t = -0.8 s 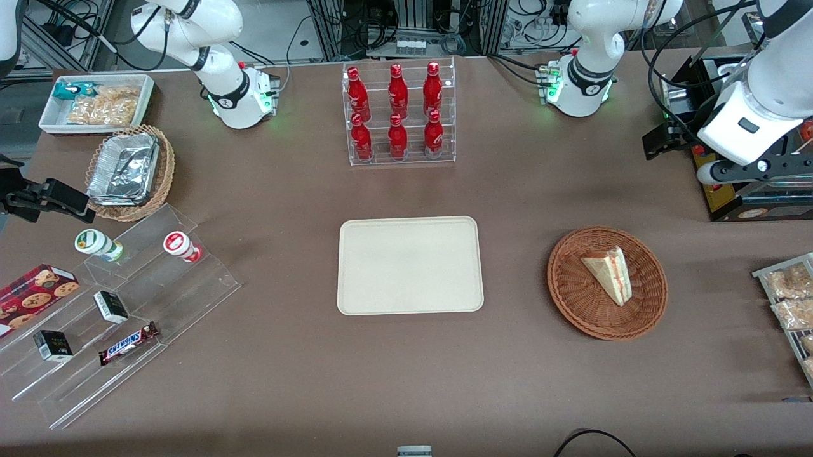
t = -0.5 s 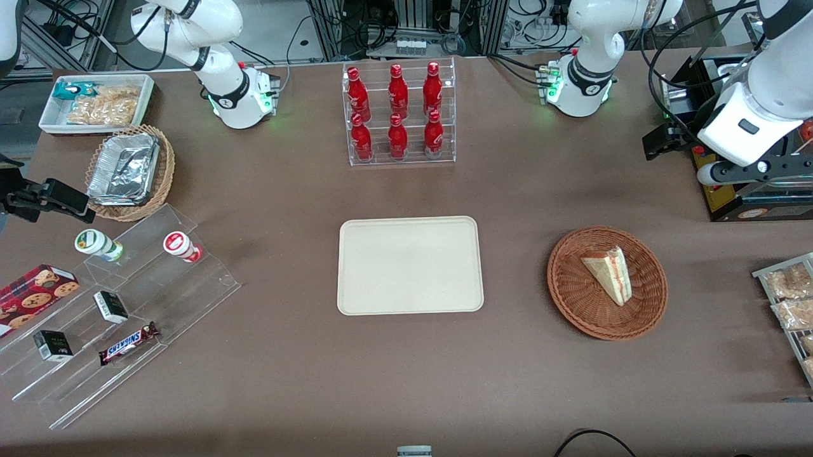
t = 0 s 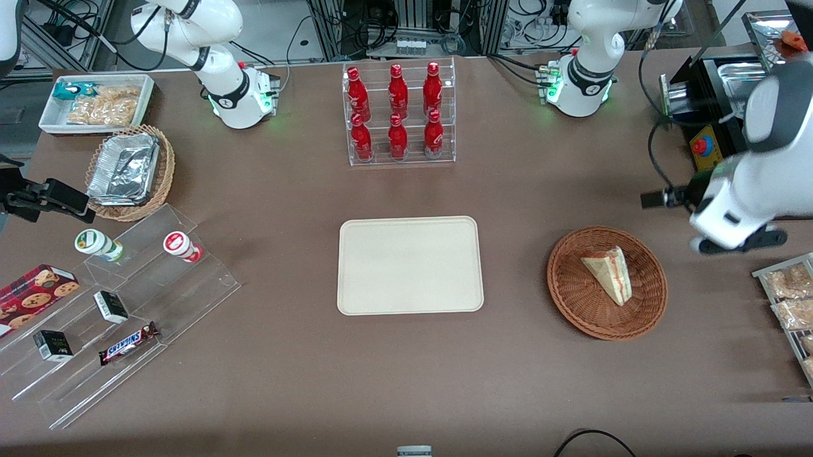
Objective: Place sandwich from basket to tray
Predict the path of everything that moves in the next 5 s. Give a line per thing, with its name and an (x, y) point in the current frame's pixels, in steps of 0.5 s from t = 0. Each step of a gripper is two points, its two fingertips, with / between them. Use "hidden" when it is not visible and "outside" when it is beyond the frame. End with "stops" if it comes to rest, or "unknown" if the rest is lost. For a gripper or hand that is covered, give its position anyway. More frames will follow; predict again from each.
triangular sandwich: (610, 273) (610, 273) (610, 273) (610, 274) (609, 276) (581, 273) (512, 264) (443, 262) (421, 264) (415, 263) (414, 263)
gripper: (646, 203)/(692, 196) (630, 262)/(664, 244) (610, 273)/(637, 250) (599, 270)/(623, 247) (591, 264)/(600, 254) (585, 258)/(590, 254) (505, 239)/(511, 237) (431, 235)/(437, 235) (416, 243)/(422, 242) (408, 246)/(425, 244) (396, 255)/(430, 249)

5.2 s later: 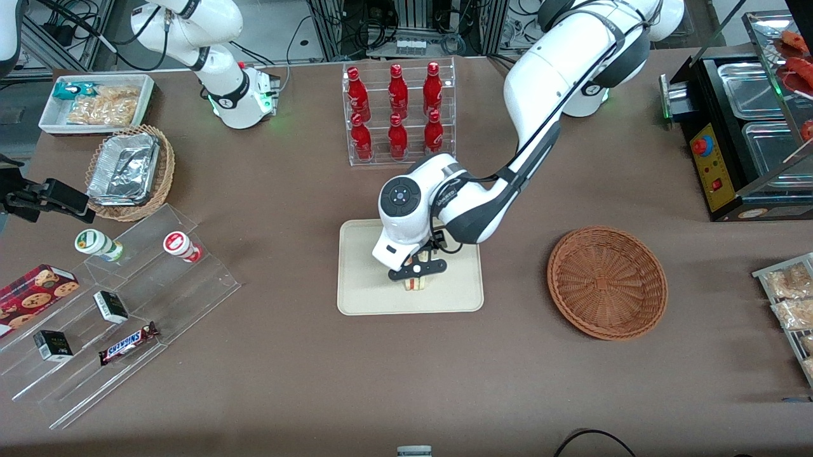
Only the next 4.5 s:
gripper: (399, 258)/(433, 251) (478, 260)/(520, 250) (631, 226)/(682, 223) (676, 166)/(733, 160) (640, 129)/(696, 124) (634, 144)/(688, 137) (633, 154)/(685, 147) (645, 159)/(698, 154) stops

